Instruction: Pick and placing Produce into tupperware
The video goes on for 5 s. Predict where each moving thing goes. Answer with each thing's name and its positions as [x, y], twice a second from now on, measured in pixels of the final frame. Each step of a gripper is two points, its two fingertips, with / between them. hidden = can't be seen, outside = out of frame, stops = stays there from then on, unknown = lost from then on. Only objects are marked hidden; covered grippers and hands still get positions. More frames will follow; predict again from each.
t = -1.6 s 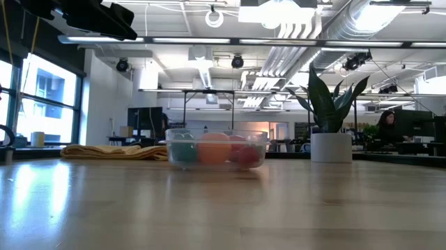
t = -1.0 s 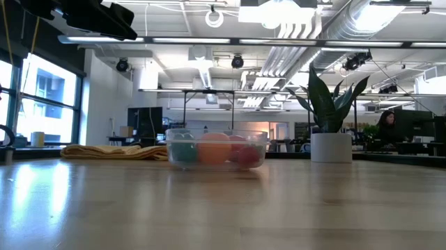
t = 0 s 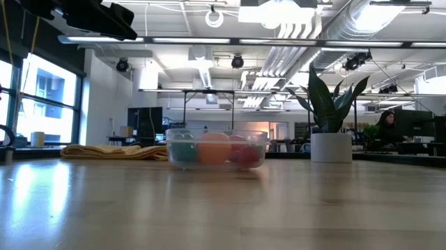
purple striped toy onion: hidden hidden hidden hidden hidden hidden hidden hidden hidden [311, 87] [272, 92]
robot's right gripper: outside outside outside outside outside outside outside outside outside [349, 114]/[372, 121] [246, 82]/[259, 92]

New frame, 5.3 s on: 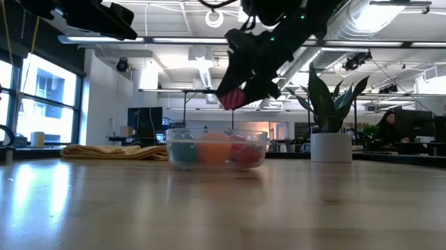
purple striped toy onion: [232, 97] [216, 111] [208, 114] [202, 115] [199, 117] [199, 122] [199, 123] [197, 127] [193, 134] stops
robot's right gripper: [221, 95]/[233, 106] [203, 117]/[215, 123] [196, 118]/[207, 124] [188, 118]/[199, 124] [187, 119]/[198, 125] [188, 124]/[198, 129] [188, 127]/[199, 131] [187, 125]/[198, 130] [184, 124]/[199, 129] [254, 95]/[273, 98] [382, 95]/[409, 81]

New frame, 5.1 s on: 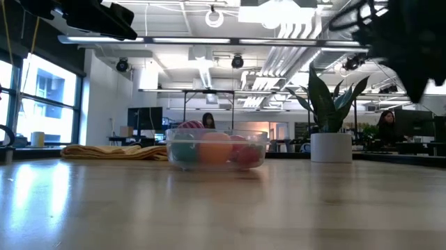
robot's right gripper: [407, 101]/[433, 84] outside outside outside outside outside outside outside outside outside outside

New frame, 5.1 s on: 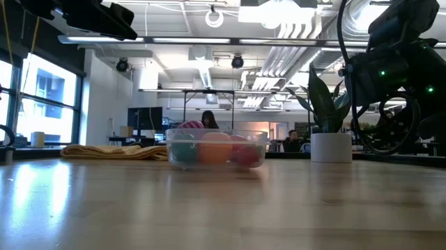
small red toy fruit: hidden hidden [377, 131] [296, 122] [248, 120] [248, 129] [248, 139] [248, 143] [248, 146] [247, 151] [247, 151]
robot's right gripper: outside outside [368, 129]/[372, 128] [269, 103]/[273, 105] [246, 134]/[250, 133] [246, 136]/[250, 135] [247, 144]/[250, 142] [245, 143]/[248, 142] [243, 141]/[248, 139] [260, 85]/[265, 84] [306, 51]/[311, 47]

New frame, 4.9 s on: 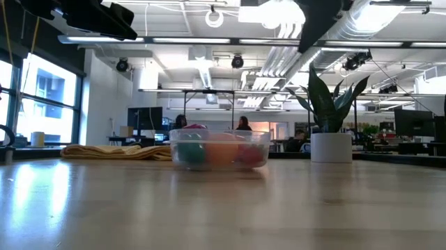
robot's left gripper: [136, 38]/[127, 35] [136, 38]/[127, 35] [136, 38]/[127, 35] [135, 39]/[126, 36] [134, 40]/[125, 38] [140, 42]/[132, 41] [147, 40]/[142, 40] [154, 12]/[151, 12] outside [102, 15]/[97, 14] [95, 14]/[90, 12]
robot's right gripper: [300, 54]/[304, 51] [304, 92]/[307, 93] [287, 50]/[288, 55] [324, 32]/[323, 33] [344, 52]/[343, 52] [355, 35]/[355, 35] [358, 41]/[358, 41] [357, 42]/[357, 42] [358, 42]/[358, 42] [355, 51]/[355, 51] [361, 38]/[361, 38]

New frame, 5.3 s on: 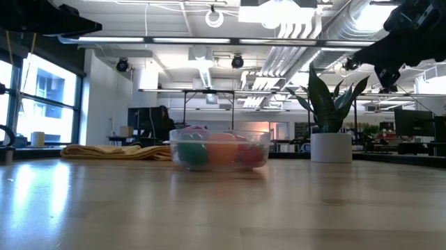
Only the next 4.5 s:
robot's left gripper: [101, 26]/[96, 25] [107, 47]/[102, 47] [108, 66]/[102, 67] [107, 69]/[100, 70] stops
robot's right gripper: [355, 58]/[355, 58] [352, 71]/[352, 71] [357, 84]/[357, 84] [356, 92]/[356, 92] stops

